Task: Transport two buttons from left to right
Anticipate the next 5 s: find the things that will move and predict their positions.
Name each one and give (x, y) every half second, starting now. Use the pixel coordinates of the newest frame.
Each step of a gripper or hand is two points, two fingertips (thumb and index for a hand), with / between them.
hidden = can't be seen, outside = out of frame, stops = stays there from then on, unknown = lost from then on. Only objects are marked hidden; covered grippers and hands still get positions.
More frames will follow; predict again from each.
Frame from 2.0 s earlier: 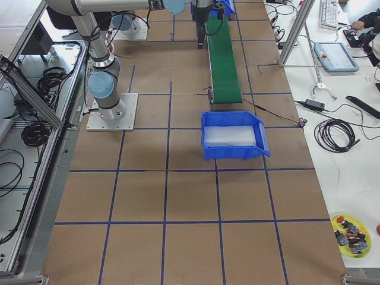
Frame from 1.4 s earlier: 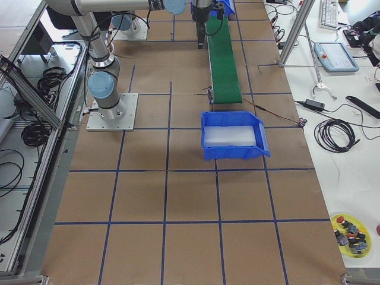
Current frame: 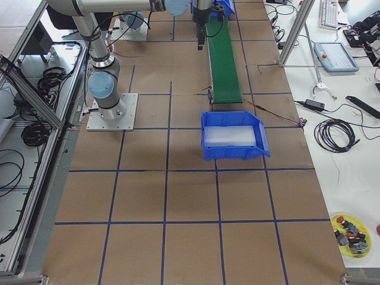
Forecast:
robot's left gripper: outside outside outside outside/(202, 2) (202, 0)/(202, 6) (200, 3)/(201, 9) (201, 5)/(201, 9) (202, 4)/(202, 7) outside outside outside

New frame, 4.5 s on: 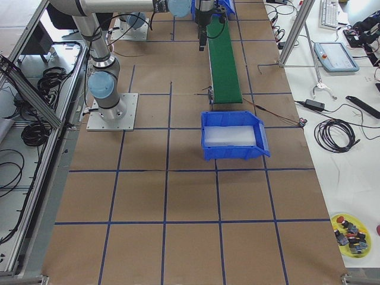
robot's left gripper: outside outside (213, 4)/(213, 7) (213, 17)/(213, 20) (214, 20)/(214, 23) (215, 21)/(215, 25) (216, 17)/(216, 24) (215, 4)/(215, 12) outside/(212, 3) outside outside

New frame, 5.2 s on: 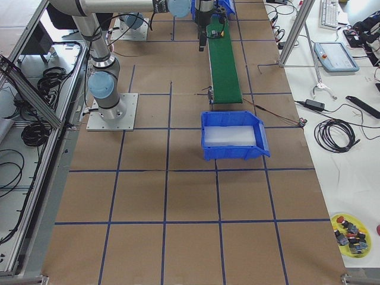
yellow-capped push button: (217, 34) (218, 37) (218, 39) (219, 41) (219, 43) (219, 44) (219, 47) (220, 49) (220, 51) (221, 53) (221, 55)
robot's left gripper: outside outside outside/(215, 1) (216, 0)/(215, 7) (215, 2)/(215, 8) (216, 4)/(216, 7) outside/(217, 2) outside outside outside outside
robot's right gripper: (200, 40)/(201, 51) (200, 40)/(201, 51) (200, 40)/(201, 51) (200, 40)/(201, 51) (200, 40)/(201, 51) (200, 41)/(201, 52) (203, 43)/(204, 55) (211, 45)/(212, 57) (218, 47)/(220, 59) (226, 55)/(228, 66) (226, 57)/(228, 69)

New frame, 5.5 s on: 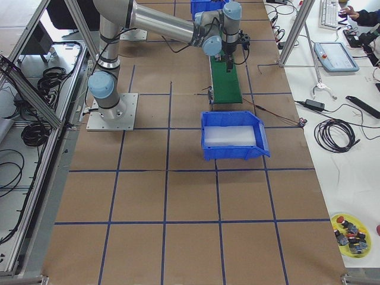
yellow-capped push button: (221, 58) (221, 60) (222, 62) (222, 65) (222, 67) (223, 69) (223, 71) (224, 74) (226, 84) (229, 98) (231, 113)
red-capped push button: hidden hidden (216, 10) hidden hidden hidden hidden hidden hidden hidden (219, 33)
human hand: (348, 6)/(341, 9) (353, 27)/(350, 26) outside outside outside outside outside outside outside outside outside
robot's left gripper: outside/(217, 0) (216, 0)/(216, 3) (216, 7)/(216, 10) (218, 13)/(218, 16) (218, 18)/(218, 22) (217, 19)/(217, 23) (219, 12)/(218, 19) outside/(211, 5) outside outside outside
robot's right gripper: (226, 60)/(228, 72) (226, 62)/(228, 74) (226, 62)/(227, 74) (226, 62)/(227, 74) (224, 61)/(226, 73) (223, 64)/(224, 75) (223, 67)/(224, 78) (222, 72)/(223, 79) (225, 70)/(225, 75) (225, 84)/(226, 91) (230, 108)/(231, 115)

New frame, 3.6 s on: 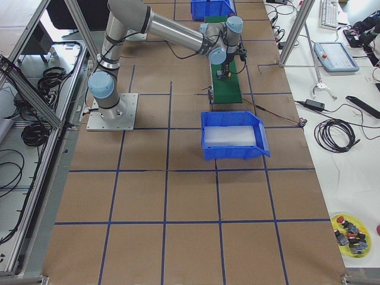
yellow-capped push button: (224, 74) (227, 88) (229, 103) (231, 116) (227, 128) (223, 134) (220, 137) stops
red-capped push button: hidden hidden hidden (219, 34) (220, 35) (220, 37) (220, 39) (221, 42) (221, 43) hidden hidden
human hand: outside outside outside outside outside outside (357, 3)/(354, 3) (354, 3)/(350, 5) (351, 4)/(347, 5) stops
robot's left gripper: outside/(207, 2) outside stops
robot's right gripper: (222, 73)/(223, 78) (225, 70)/(226, 75) (225, 94)/(226, 101) (231, 112)/(233, 120) (228, 125)/(230, 132) (220, 134)/(222, 141) (219, 134)/(220, 141) (221, 128)/(224, 142) (224, 113)/(226, 129) (229, 95)/(235, 110) (231, 69)/(234, 83)

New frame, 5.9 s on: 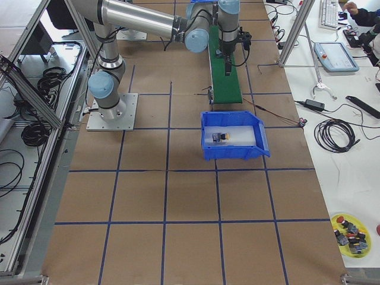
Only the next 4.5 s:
red-capped push button: (222, 53) (222, 55) (223, 57) (223, 60) (224, 62) (224, 65) (224, 67) (224, 70) (225, 72) (226, 74)

